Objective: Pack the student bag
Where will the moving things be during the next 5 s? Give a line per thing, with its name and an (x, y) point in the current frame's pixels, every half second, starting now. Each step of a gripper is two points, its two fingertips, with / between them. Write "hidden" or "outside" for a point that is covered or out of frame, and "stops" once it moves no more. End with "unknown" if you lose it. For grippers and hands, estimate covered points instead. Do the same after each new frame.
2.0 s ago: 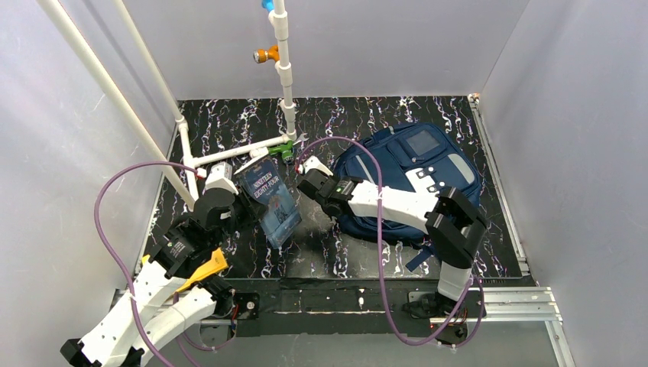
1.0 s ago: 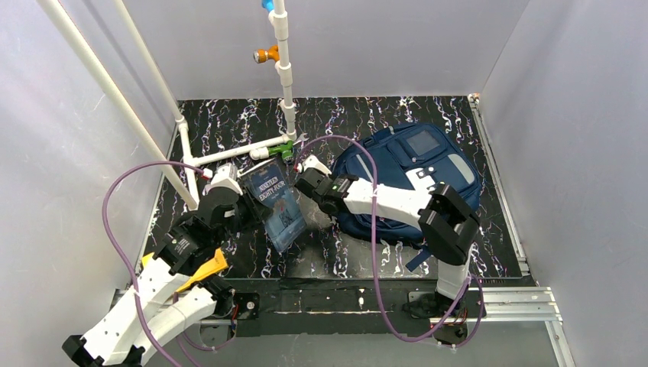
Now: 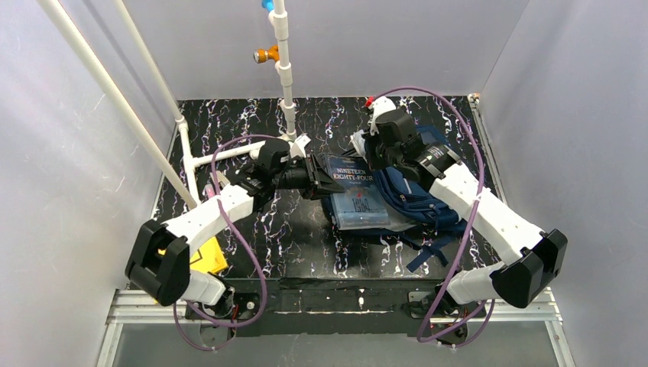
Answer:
left gripper: (345, 189)/(337, 194) (359, 185)/(352, 191) (372, 181)/(366, 189) (385, 177)/(381, 186) (389, 173)/(384, 184) (389, 168)/(384, 181) (389, 164)/(383, 178) (388, 165)/(381, 181) (390, 168)/(383, 184) (393, 170)/(386, 185) (396, 172)/(389, 187)
right gripper: (364, 154)/(371, 160) (368, 153)/(374, 159) (371, 151)/(377, 157) (375, 149)/(381, 156) (377, 149)/(383, 155) (378, 149)/(384, 155) (379, 149)/(385, 155) (379, 149)/(385, 155) (379, 150)/(385, 156) stops

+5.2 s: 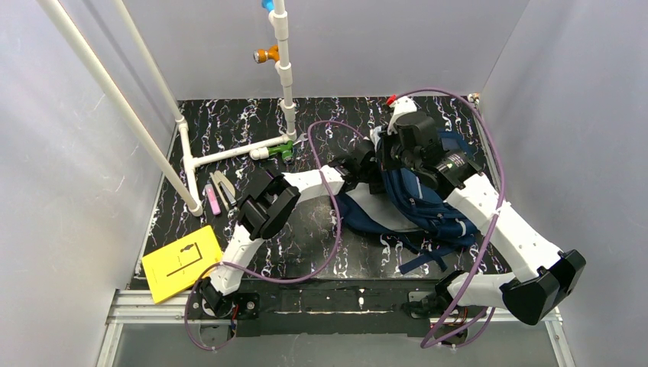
left gripper: (397, 172)/(390, 188) (362, 169)/(358, 198) (276, 191)/(269, 220) (240, 200)/(231, 225) (230, 200)/(220, 223) (218, 202)/(207, 222) (197, 213)/(180, 230) (152, 236)/(133, 250) (150, 241)/(131, 253) (153, 246)/(135, 259) (158, 252)/(141, 267)
right gripper: (381, 155)/(387, 161) (378, 158)/(384, 164) (332, 197)/(345, 194) (294, 220)/(310, 216) (266, 233)/(280, 232) (239, 243)/(253, 245) (225, 242)/(243, 241) stops

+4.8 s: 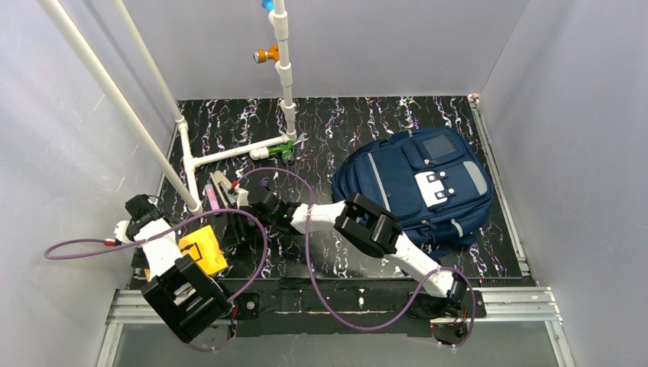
yellow book: (183, 264) (183, 264) (183, 264) (192, 252) (196, 248) (197, 247) (198, 246) (198, 246) (211, 251) (240, 247) (271, 243)
left gripper: (157, 251)/(140, 266) (159, 253)/(142, 268) (162, 258)/(145, 271) (198, 255)/(177, 263) (184, 247)/(162, 258) (167, 236)/(147, 250) (162, 225)/(145, 238) (158, 223)/(141, 236) (171, 237)/(153, 252) (205, 226)/(190, 248) (241, 213)/(230, 242)
right gripper: (225, 242)/(243, 240) (222, 253)/(241, 250) (227, 255)/(249, 251) (237, 231)/(254, 234) (235, 227)/(252, 229) (232, 231)/(250, 231) (233, 234)/(249, 233) (233, 234)/(249, 233) (240, 234)/(256, 235) (266, 231)/(282, 235) (293, 227)/(309, 234)

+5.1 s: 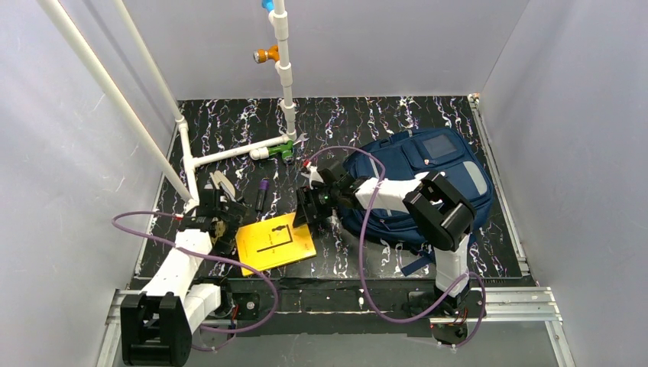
yellow book: (275, 243) (279, 244) (279, 243) (278, 239) (282, 231) (291, 223) (295, 222) (295, 220) (302, 213) stops
purple and black marker: (261, 195) (261, 195) (261, 195) (261, 195) (263, 188) (267, 177) stops
left gripper: (244, 214)/(233, 243) (246, 209)/(220, 239) (245, 207)/(215, 236) (232, 209)/(208, 236) (237, 213)/(216, 240) (262, 217)/(240, 249) (277, 219)/(266, 253) (286, 215)/(276, 246) (300, 210)/(289, 239) (303, 211)/(291, 239) (297, 213)/(285, 242)
right gripper: (295, 226)/(312, 231) (301, 219)/(319, 220) (277, 259)/(300, 270) (266, 263)/(287, 274) (265, 253)/(282, 266) (277, 230)/(290, 244) (306, 199)/(320, 200) (306, 202)/(324, 206) (309, 209)/(328, 208) (308, 204)/(326, 201) (307, 201)/(323, 198)

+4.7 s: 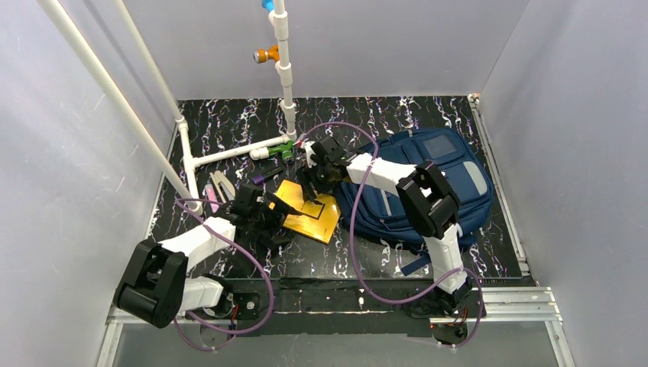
yellow book: (305, 212) (301, 219) (301, 223) (313, 218) (324, 216) (332, 215) (340, 214) (345, 214) (345, 213) (341, 174) (325, 160)
left gripper: (301, 213)/(290, 241) (295, 214)/(282, 243) (293, 214)/(278, 243) (307, 210)/(289, 237) (318, 207)/(299, 233) (326, 205)/(307, 231) (335, 204)/(314, 228) (339, 203)/(319, 227) (340, 203)/(320, 227) (311, 181)/(291, 195) (307, 172)/(295, 183)
right gripper: (307, 199)/(323, 195) (307, 203)/(324, 201) (309, 206)/(326, 207) (321, 203)/(337, 205) (334, 208)/(347, 212) (346, 219)/(357, 226) (358, 231)/(366, 240) (361, 235)/(367, 249) (363, 229)/(368, 242) (361, 195)/(368, 203) (353, 182)/(360, 191)

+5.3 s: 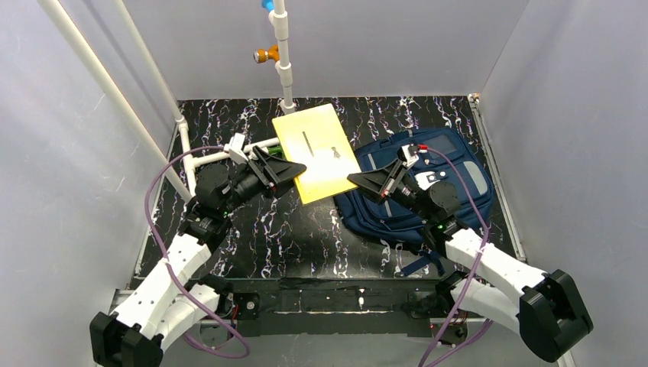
navy blue backpack: (413, 188) (413, 188) (413, 188) (411, 188) (409, 189) (407, 190) (392, 195) (392, 195) (392, 195) (391, 196) (387, 199)
yellow book: (316, 153) (303, 173) (265, 202) (281, 200) (302, 197) (327, 195) (355, 190) hidden hidden hidden hidden
left gripper: (306, 167)/(298, 178) (301, 180)/(292, 188) (268, 207)/(262, 214) (282, 205)/(274, 212) (299, 201)/(291, 207) (322, 198)/(313, 205) (354, 190)/(345, 196) (385, 189)/(380, 199) (379, 185)/(374, 204) (353, 172)/(362, 203) (314, 178)/(335, 208)
right gripper: (348, 176)/(356, 186) (339, 164)/(353, 177) (334, 204)/(343, 201) (347, 191)/(354, 190) (360, 173)/(367, 176) (369, 159)/(376, 165) (366, 160)/(372, 165) (367, 160)/(373, 165) (370, 161)/(376, 167) (369, 165)/(375, 171) (348, 188)/(355, 191)

